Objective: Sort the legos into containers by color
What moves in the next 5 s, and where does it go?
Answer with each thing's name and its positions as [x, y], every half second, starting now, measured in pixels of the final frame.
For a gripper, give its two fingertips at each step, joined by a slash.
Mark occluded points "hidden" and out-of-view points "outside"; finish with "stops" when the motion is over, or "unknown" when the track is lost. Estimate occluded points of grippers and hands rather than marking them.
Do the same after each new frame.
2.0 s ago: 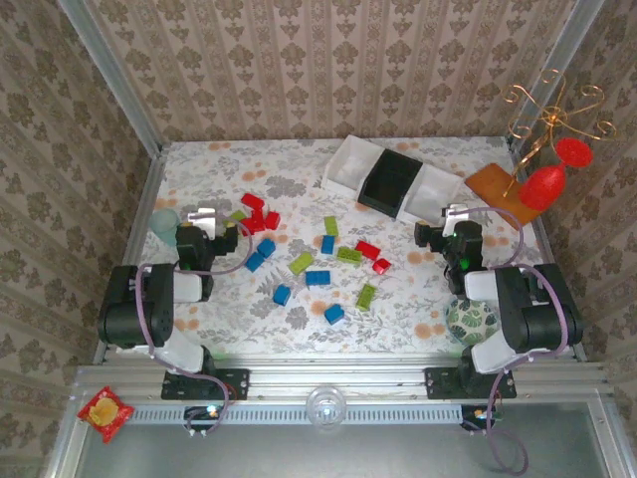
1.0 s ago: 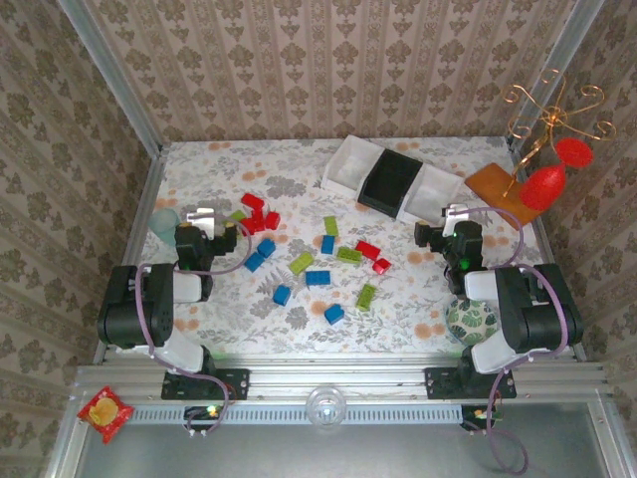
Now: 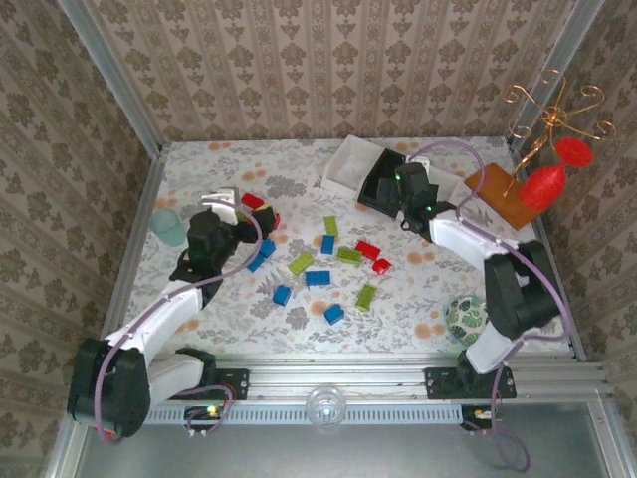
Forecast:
white and black three-bin tray: [390, 183] [393, 185] [383, 184] [374, 181] stops
robot's left gripper: [232, 204]/[266, 205] [256, 208]/[289, 214] [254, 226]/[287, 231] [254, 240]/[287, 243] [278, 245]/[305, 254] [291, 241]/[315, 250] [291, 240]/[316, 249] [289, 240]/[315, 249] [288, 241]/[314, 249] [290, 234]/[317, 241] [293, 237]/[319, 244]
robot's right gripper: [388, 185]/[421, 189] [404, 190]/[422, 196] [399, 191]/[407, 192] [383, 185]/[403, 185] [375, 249]/[400, 244] [373, 276]/[396, 270] [373, 272]/[389, 268] [378, 257]/[395, 256] [387, 249]/[398, 249] [415, 177]/[426, 179] [406, 175]/[426, 178]

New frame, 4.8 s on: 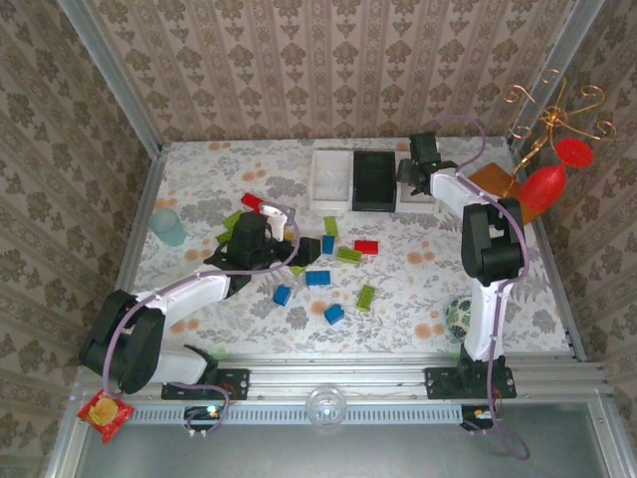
long red lego brick: [366, 247] hidden hidden hidden [375, 239] [392, 217] [409, 195] hidden [413, 189] stops
robot's left gripper: [294, 236]/[320, 243] [286, 245]/[313, 251] [285, 242]/[312, 249] [285, 242]/[312, 249] [285, 243]/[312, 249] [287, 244]/[314, 250] [274, 242]/[303, 246] [246, 243]/[279, 244] [257, 242]/[283, 247] [267, 250]/[281, 254] [283, 234]/[292, 237]
robot's right gripper: [406, 172]/[424, 176] [366, 233]/[392, 230] [350, 236]/[381, 232] [359, 243]/[387, 240] [367, 246]/[386, 244] [406, 180]/[427, 184] [406, 170]/[434, 173] [375, 203]/[405, 200] [378, 221]/[408, 218] [382, 220]/[412, 217] [382, 226]/[412, 225]

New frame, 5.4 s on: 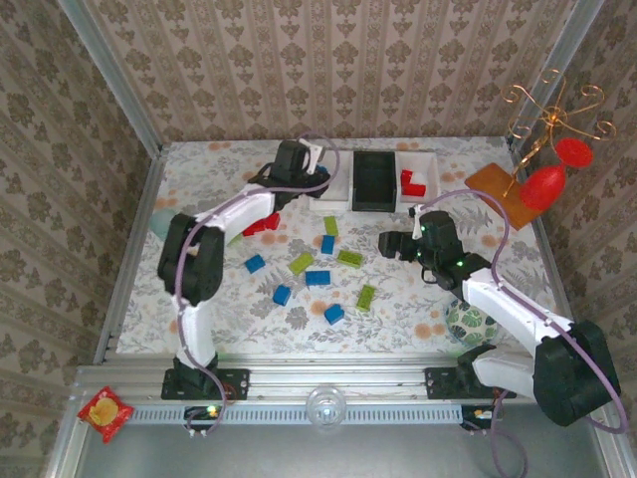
blue lego brick: [321, 172] [326, 172] [331, 172] stops
blue lego brick: [327, 244] hidden hidden hidden hidden hidden hidden hidden [327, 186] stops
robot's left gripper: [315, 176]/[325, 179] [321, 163]/[337, 168] [305, 209]/[326, 214] [316, 244]/[335, 249] [322, 241]/[330, 244] [324, 182]/[334, 184] [317, 165]/[334, 169] [271, 208]/[294, 214] [240, 266]/[268, 270] [235, 265]/[257, 267] [243, 262]/[254, 262]

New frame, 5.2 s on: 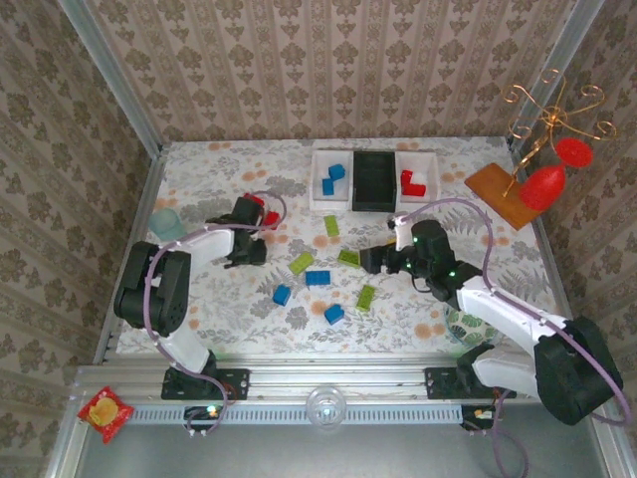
blue lego brick: [282, 295] [282, 295] [282, 295] [282, 295] hidden hidden hidden [342, 175] [338, 169] stops
robot's left gripper: [249, 257]/[259, 258] [317, 190]/[326, 192] [328, 171]/[347, 177] [279, 232]/[305, 242] [270, 290]/[293, 298] [275, 296]/[286, 300] [318, 221]/[328, 224] [330, 172]/[340, 175] [311, 171]/[334, 179] [258, 226]/[284, 231] [262, 232]/[287, 235]
robot's right gripper: [361, 252]/[387, 244] [365, 247]/[393, 238] [371, 243]/[400, 235] [371, 243]/[401, 235] [366, 248]/[394, 239] [365, 249]/[393, 239] [366, 247]/[394, 236] [370, 244]/[399, 232] [369, 249]/[398, 237] [360, 263]/[387, 251] [341, 269]/[366, 254]

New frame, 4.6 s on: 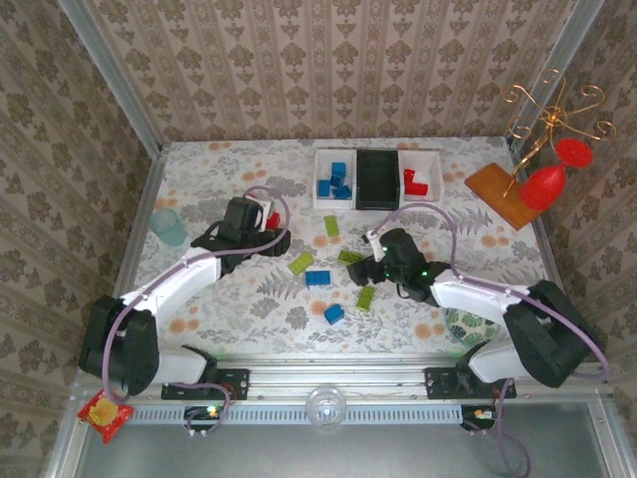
green lego brick: [349, 258] [349, 258] hidden hidden hidden hidden [385, 175] stops
green lego brick: [301, 263] [301, 263] [301, 263] [301, 263] [301, 263] [301, 263] [301, 263] [299, 262] hidden hidden [374, 190]
robot's left gripper: [258, 232]/[284, 236] [262, 231]/[288, 234] [264, 234]/[289, 237] [265, 233]/[291, 237] [261, 234]/[287, 236] [282, 258]/[305, 264] [298, 253]/[317, 263] [295, 253]/[303, 257] [345, 186]/[354, 189] [372, 162]/[382, 166] [359, 161]/[381, 171]
robot's right gripper: [353, 265]/[379, 251] [342, 266]/[366, 252] [349, 252]/[362, 246] [370, 197]/[380, 197] [365, 161]/[383, 163] [354, 201]/[380, 196] [377, 241]/[404, 236] [380, 243]/[407, 239] [388, 247]/[416, 244] [392, 246]/[420, 246] [382, 276]/[410, 275]

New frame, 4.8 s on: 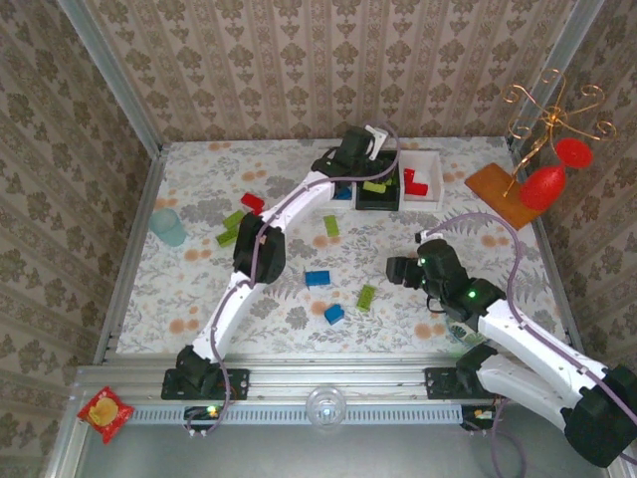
green lego brick: [366, 297] [366, 297] hidden hidden hidden [372, 178] stops
robot's left gripper: [369, 157]/[389, 166] [317, 182]/[342, 194] [287, 219]/[313, 227] [272, 222]/[298, 228] [247, 226]/[274, 227] [233, 231]/[261, 229] [213, 249]/[239, 240] [217, 242]/[244, 233] [216, 238]/[239, 230] [223, 237]/[244, 231] [313, 175]/[335, 178]
robot's right gripper: [393, 262]/[420, 262] [366, 296]/[394, 292] [354, 297]/[373, 295] [361, 269]/[371, 269] [373, 179]/[382, 181] [367, 158]/[382, 160] [368, 173]/[393, 174] [376, 188]/[401, 189] [381, 184]/[406, 185] [382, 188]/[407, 189] [396, 226]/[422, 228]

